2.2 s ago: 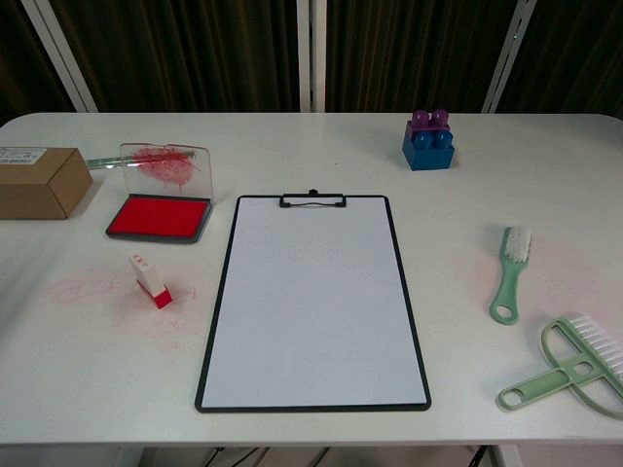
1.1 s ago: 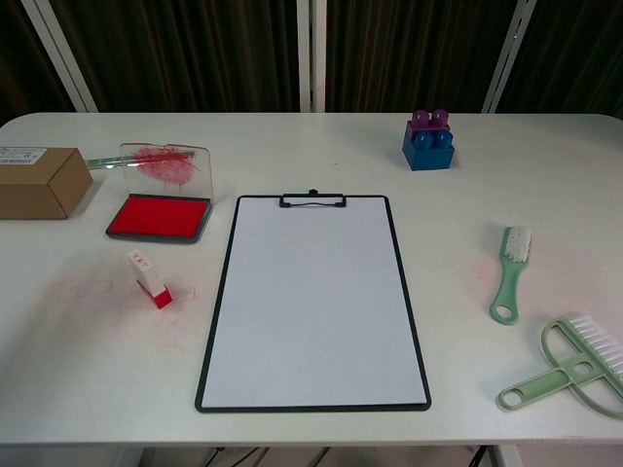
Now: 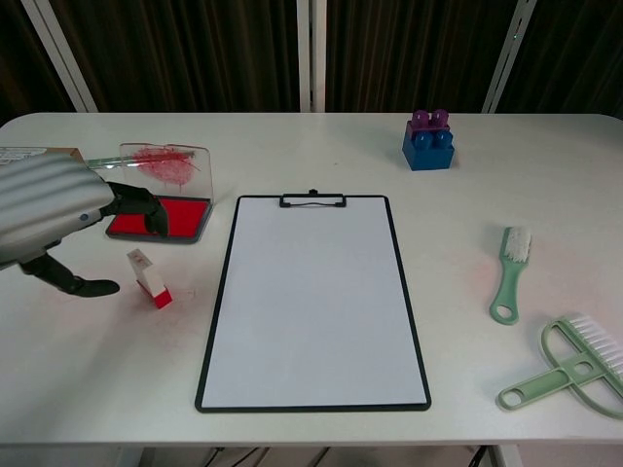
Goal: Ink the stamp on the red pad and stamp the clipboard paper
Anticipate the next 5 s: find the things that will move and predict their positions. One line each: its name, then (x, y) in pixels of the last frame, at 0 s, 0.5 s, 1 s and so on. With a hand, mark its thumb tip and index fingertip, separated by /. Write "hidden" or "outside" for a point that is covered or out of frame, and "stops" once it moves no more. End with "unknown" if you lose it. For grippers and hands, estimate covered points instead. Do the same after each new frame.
white and red stamp: (150, 280) (150, 280) (150, 280) (151, 278) (151, 257) (150, 207) (163, 182) (162, 193) (160, 202) (164, 197) (198, 177)
silver and black robot hand: (117, 287)/(164, 234) (129, 287)/(162, 254) (142, 282)/(164, 259) (145, 279)/(160, 262) (146, 258)/(157, 242) (147, 205)/(153, 189) (163, 177)/(170, 163) (162, 189)/(168, 175) (161, 199)/(168, 185) (166, 197)/(173, 182) (199, 173)/(206, 158)

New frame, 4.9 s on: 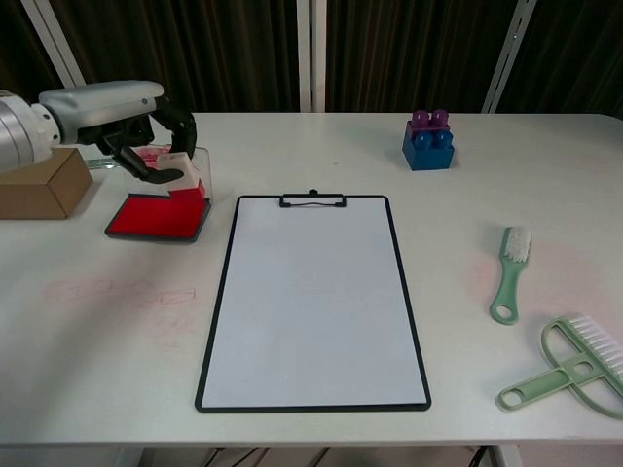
white and red stamp: (181, 177) (253, 177) (269, 183) (278, 198) (274, 197) (270, 200) (269, 201) (274, 183) (246, 154) (137, 177) (79, 237)
silver and black robot hand: (181, 173)/(188, 159) (256, 173)/(262, 157) (273, 179)/(279, 165) (282, 195)/(288, 180) (278, 194)/(285, 179) (274, 198)/(281, 183) (273, 201)/(280, 186) (278, 182)/(284, 166) (249, 151)/(256, 134) (138, 175)/(146, 157) (78, 236)/(87, 219)

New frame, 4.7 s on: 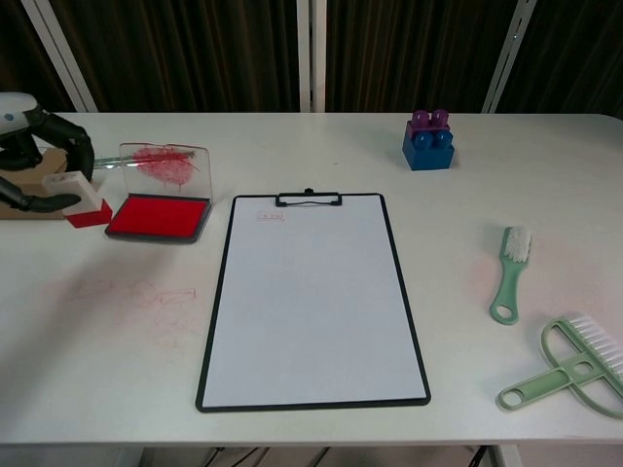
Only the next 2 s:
white and red stamp: (78, 199) (80, 262) (80, 270) (80, 277) (80, 277)
silver and black robot hand: (78, 198)/(87, 180) (79, 262)/(87, 244) (76, 271)/(90, 254) (72, 277)/(94, 256) (65, 270)/(98, 233)

